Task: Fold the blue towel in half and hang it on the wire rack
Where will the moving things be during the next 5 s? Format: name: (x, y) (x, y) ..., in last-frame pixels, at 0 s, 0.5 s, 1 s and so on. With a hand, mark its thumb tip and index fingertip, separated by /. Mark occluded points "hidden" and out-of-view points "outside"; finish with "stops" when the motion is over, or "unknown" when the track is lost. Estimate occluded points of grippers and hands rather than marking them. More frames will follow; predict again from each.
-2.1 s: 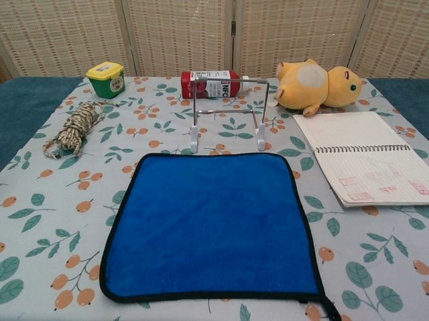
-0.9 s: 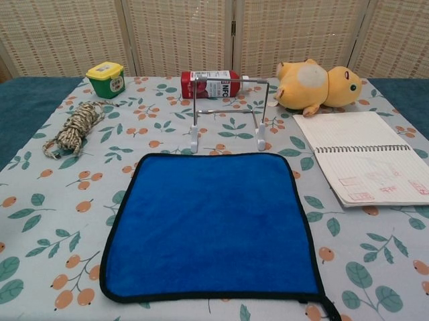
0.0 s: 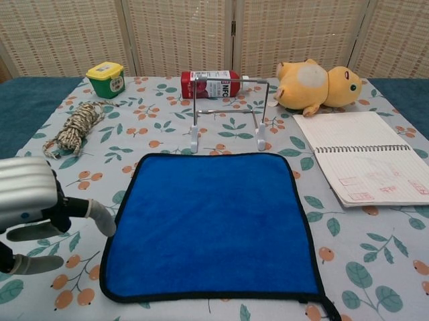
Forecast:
blue towel with gray back: (214, 227) (214, 227) (214, 227) (215, 227) (215, 227) (216, 227) (216, 227) (215, 227) (212, 226) (209, 224) (211, 207)
left robot hand: (62, 261)/(111, 233) (93, 284)/(135, 263) (98, 287)/(132, 271) (107, 283)/(119, 277) (111, 283)/(120, 279) (114, 284)/(122, 280) (115, 286)/(124, 282) (115, 288)/(124, 284) (115, 288)/(123, 284) (116, 275)/(124, 270) (127, 237)/(132, 233)
right robot hand: outside (428, 254)/(422, 230) (428, 254)/(415, 235) (420, 257)/(407, 240) (392, 273)/(375, 252) (358, 294)/(335, 265) (337, 302)/(315, 275) (326, 301)/(304, 276) (315, 285)/(298, 270) (307, 261)/(295, 253) (310, 219)/(301, 213)

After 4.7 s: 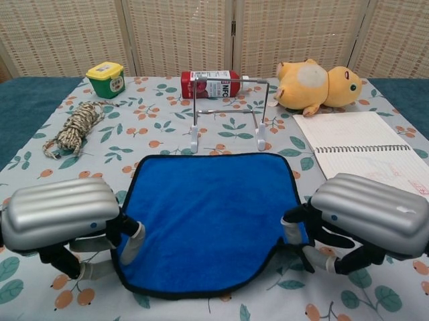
blue towel with gray back: (208, 222) (213, 197) (215, 192) (216, 187) (215, 184) stops
left robot hand: (117, 266)/(125, 261) (133, 217)/(137, 213) (139, 188)/(144, 183) (145, 162)/(148, 155) (146, 156)/(149, 149) (148, 152)/(150, 144) (151, 152)/(153, 145) (148, 155)/(156, 142) (138, 152)/(153, 123) (107, 136)/(123, 99) (60, 135)/(82, 92)
right robot hand: (304, 249)/(296, 243) (313, 199)/(304, 192) (307, 177)/(300, 170) (301, 158)/(296, 151) (296, 155)/(292, 149) (291, 153)/(288, 147) (288, 152)/(284, 147) (289, 158)/(283, 147) (298, 161)/(279, 121) (314, 146)/(293, 112) (324, 165)/(302, 138)

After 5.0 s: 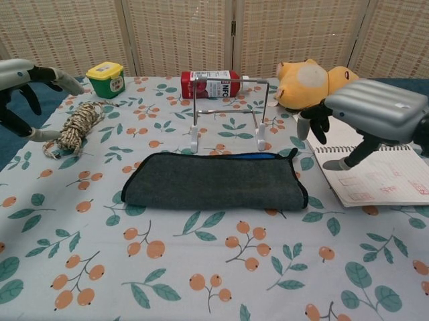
blue towel with gray back: (217, 181) (217, 181) (217, 181) (216, 181) (215, 181) (213, 181) (210, 180) (232, 154) (280, 112) (277, 88) (243, 84)
left robot hand: (60, 135)/(82, 92) (48, 137)/(72, 92) (48, 142)/(72, 97) (47, 145)/(72, 100) (47, 146)/(72, 102) (45, 150)/(71, 106) (42, 147)/(67, 103) (38, 139)/(62, 94) (36, 133)/(61, 88) (32, 134)/(57, 87) (25, 135)/(49, 88)
right robot hand: (324, 165)/(302, 138) (307, 183)/(286, 158) (302, 187)/(284, 165) (297, 187)/(276, 167) (295, 187)/(275, 169) (287, 185)/(271, 170) (282, 175)/(275, 165) (293, 131)/(289, 115) (319, 71)/(323, 45) (313, 41)/(323, 13) (272, 33)/(280, 9)

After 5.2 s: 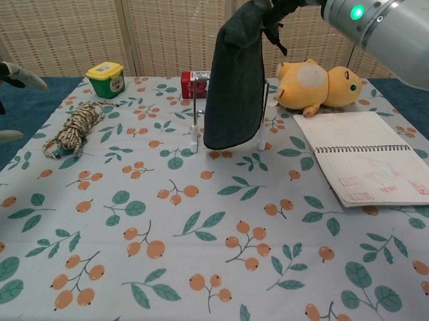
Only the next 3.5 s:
blue towel with gray back: (236, 82) (230, 80) (229, 85) (228, 86) (228, 105) (227, 108) stops
left robot hand: (22, 135)/(46, 89) (22, 138)/(46, 91) (22, 143)/(47, 97) (19, 146)/(44, 100) (16, 146)/(41, 100) (12, 139)/(36, 94) (4, 129)/(20, 83) outside
right robot hand: (255, 28)/(263, 5) (245, 30)/(250, 7) (236, 34)/(237, 15) (234, 35)/(233, 13) (236, 58)/(223, 17) (243, 43)/(232, 7) (317, 24)/(315, 6) outside

